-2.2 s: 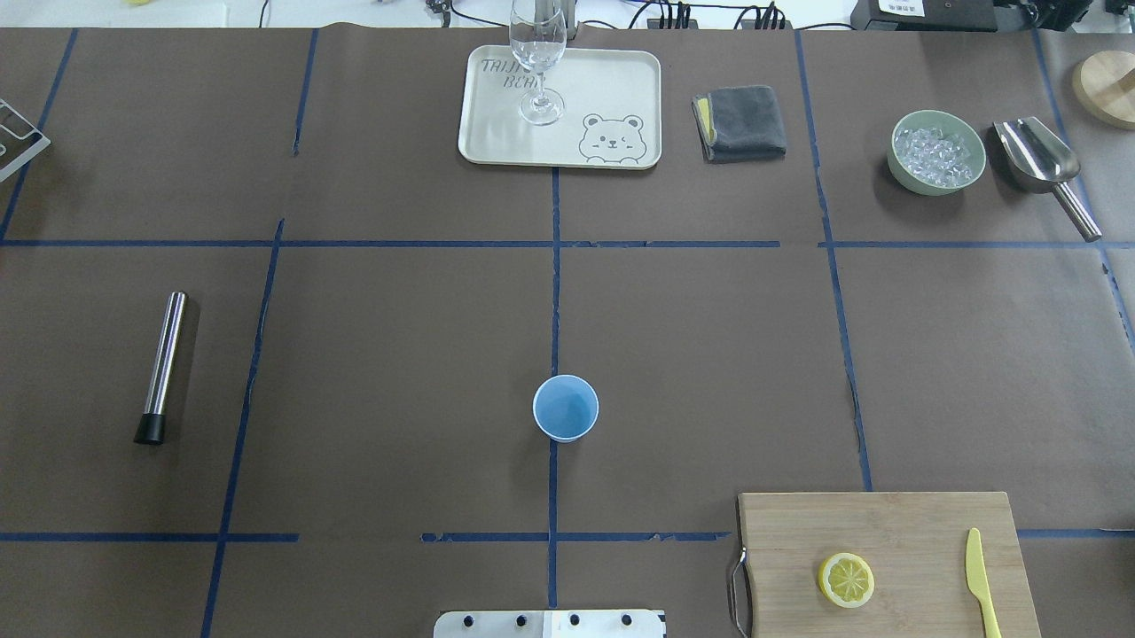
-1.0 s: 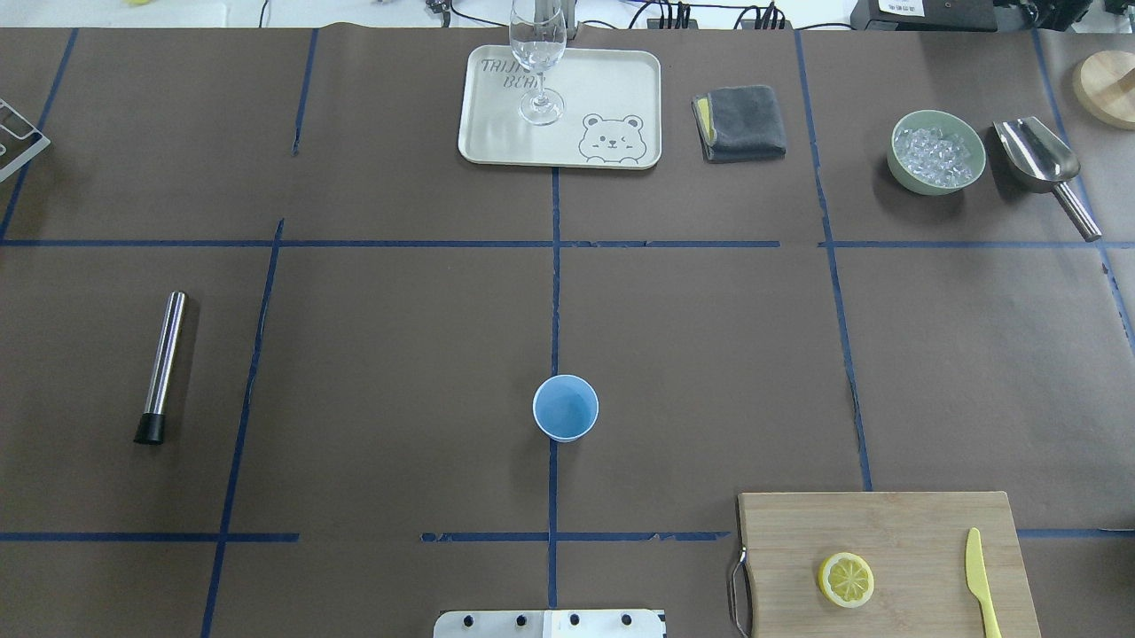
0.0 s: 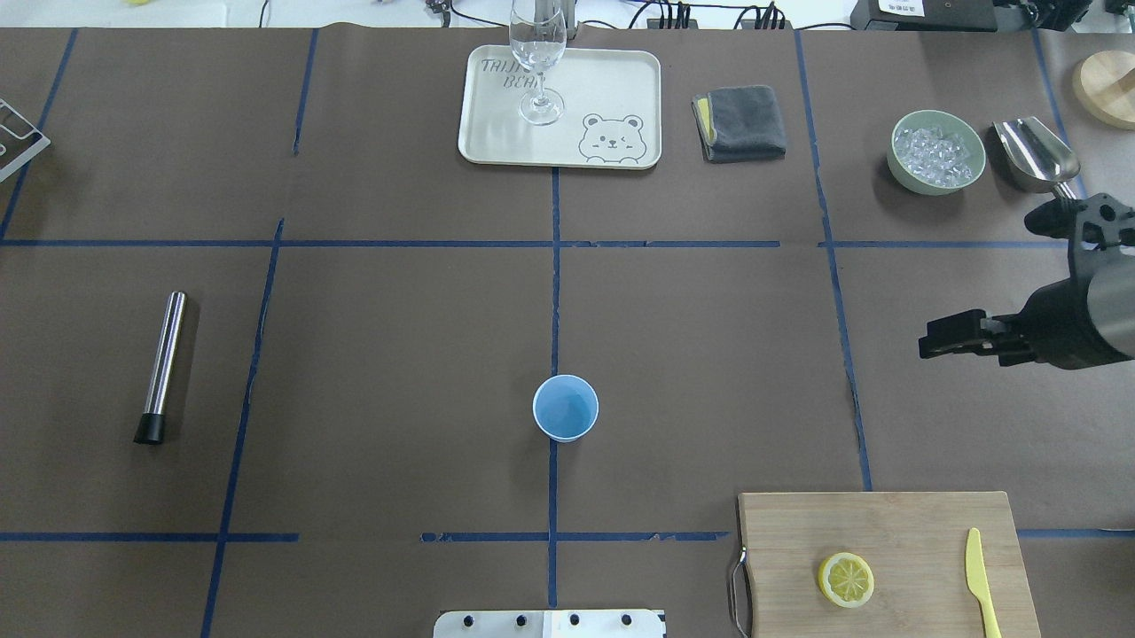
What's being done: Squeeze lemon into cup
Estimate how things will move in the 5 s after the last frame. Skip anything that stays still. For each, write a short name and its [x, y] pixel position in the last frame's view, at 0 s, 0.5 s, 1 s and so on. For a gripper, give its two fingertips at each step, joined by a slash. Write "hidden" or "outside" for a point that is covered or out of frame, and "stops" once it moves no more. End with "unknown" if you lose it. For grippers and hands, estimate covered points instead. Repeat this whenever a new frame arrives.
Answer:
lemon slice: [849, 579] [849, 579] [849, 579] [849, 579] [849, 579] [849, 579] [847, 577] [846, 575] [851, 571] [859, 566] [852, 550]
robot's right gripper: [919, 355]/[993, 362] [827, 469]/[903, 479] [802, 540]/[876, 545] [808, 555]/[879, 558] [810, 576]/[882, 576] [813, 587]/[885, 586] [813, 588]/[877, 587] [819, 585]/[868, 584] [818, 584]/[867, 584] [840, 583]/[865, 583] [836, 562]/[864, 563]

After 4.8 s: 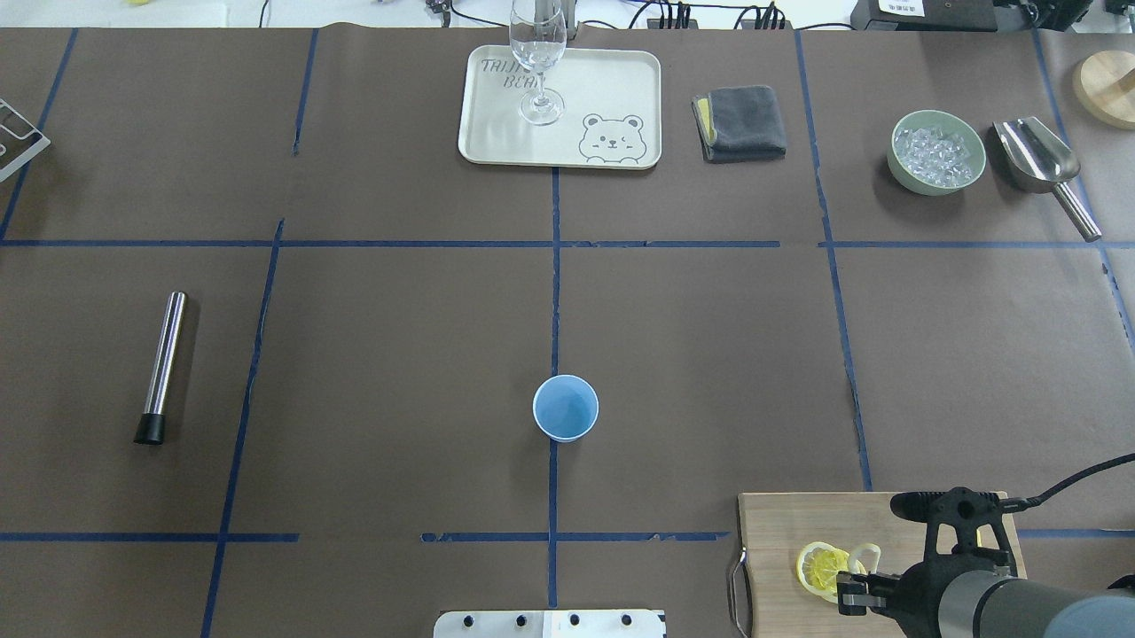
lemon slice: [864, 564] [834, 530] hidden hidden hidden hidden hidden [566, 416] stops
robot's left gripper: outside outside outside outside outside outside outside outside outside outside [39, 252]/[111, 254]
robot's right gripper: [843, 577]/[870, 577] [799, 538]/[827, 542] [654, 489]/[682, 494] [572, 429]/[598, 434] [543, 388]/[568, 392] [548, 395]/[582, 401] [537, 396]/[601, 407] [548, 388]/[627, 402] [671, 332]/[753, 334] [829, 251]/[912, 240] [1013, 206]/[1089, 192]

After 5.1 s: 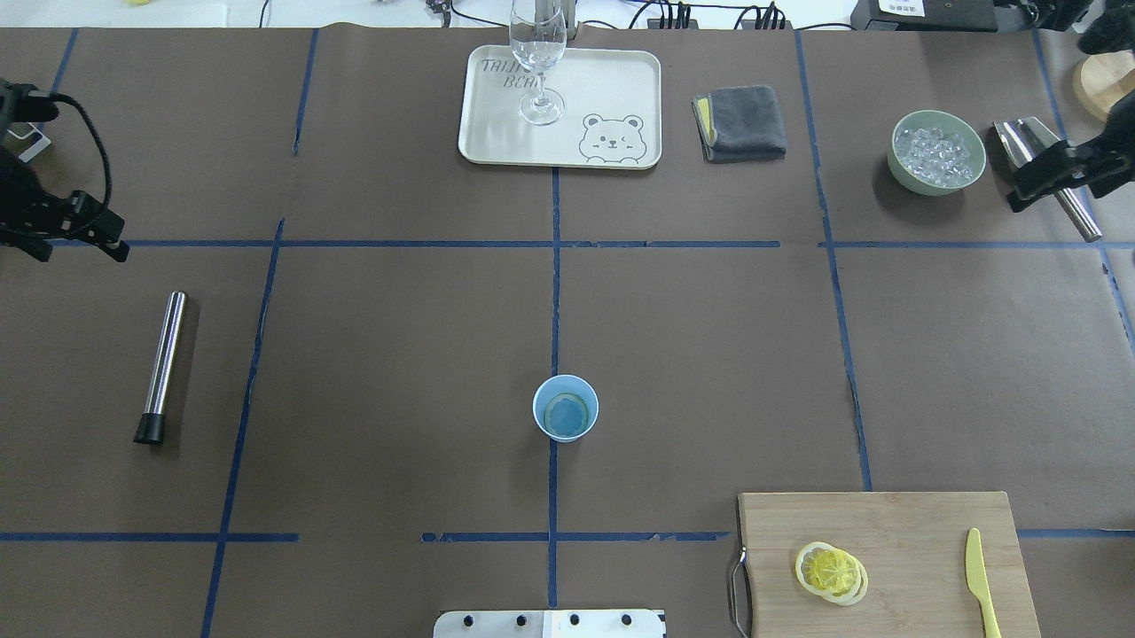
steel muddler with black tip: [163, 369] [163, 369] [163, 369] [163, 369] [163, 369] [163, 369] [158, 369] [185, 319] [214, 267] [243, 216] [393, 231]
robot's left gripper: [57, 255]/[129, 257] [117, 292]/[186, 296] [120, 304]/[186, 308] [126, 313]/[191, 316] [134, 325]/[196, 328] [151, 331]/[185, 333] [159, 333]/[178, 334] [160, 323]/[179, 325] [159, 246]/[180, 250] [228, 170]/[252, 177] [379, 188]/[404, 195]
robot's right gripper: [1039, 203]/[1113, 189] outside outside outside outside outside outside outside outside outside outside

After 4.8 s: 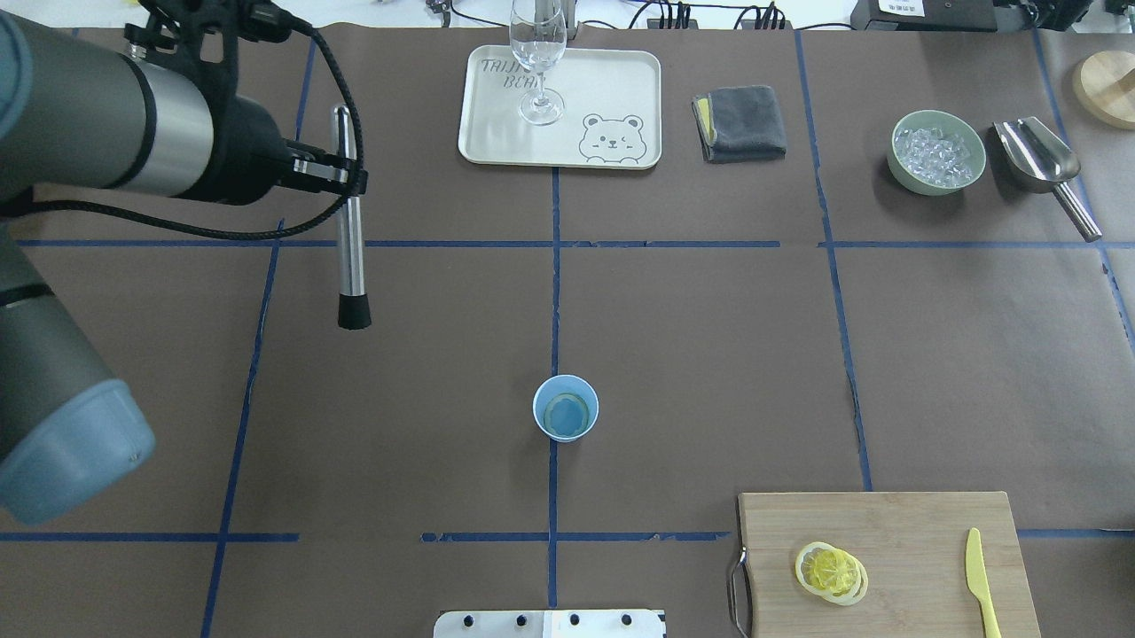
steel muddler with black tip: [349, 218] [454, 253] [523, 299] [546, 316] [558, 330] [558, 336] [562, 332] [565, 328] [495, 268] [378, 284] [267, 320]
robot's left gripper: [326, 176]/[350, 182] [439, 218]/[465, 225] [504, 266]/[528, 271] [527, 278]/[551, 283] [545, 300]/[567, 305] [542, 309]/[564, 314] [544, 316]/[565, 322] [549, 297]/[572, 304] [493, 225]/[516, 233] [360, 237]/[381, 242] [258, 287]/[281, 289]

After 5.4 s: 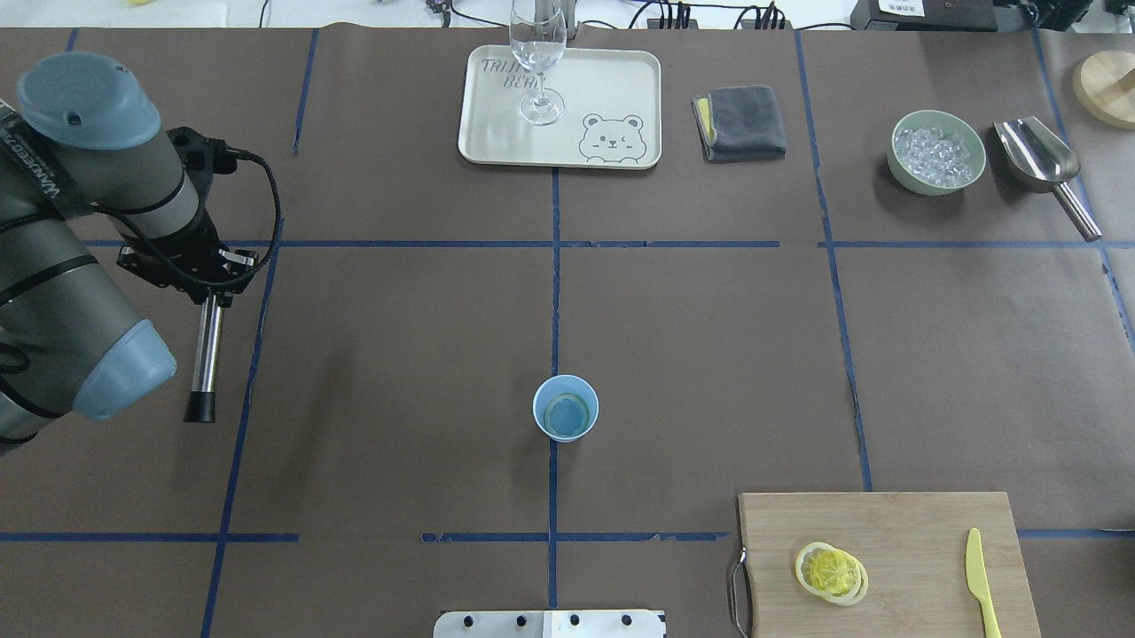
steel muddler with black tip: [209, 339] [162, 347] [118, 356] [112, 370] stops
robot's left gripper: [205, 297]/[228, 299] [128, 300]/[150, 305] [106, 329]/[127, 332] [72, 300]/[139, 305] [3, 173]/[77, 181] outside outside outside outside stops

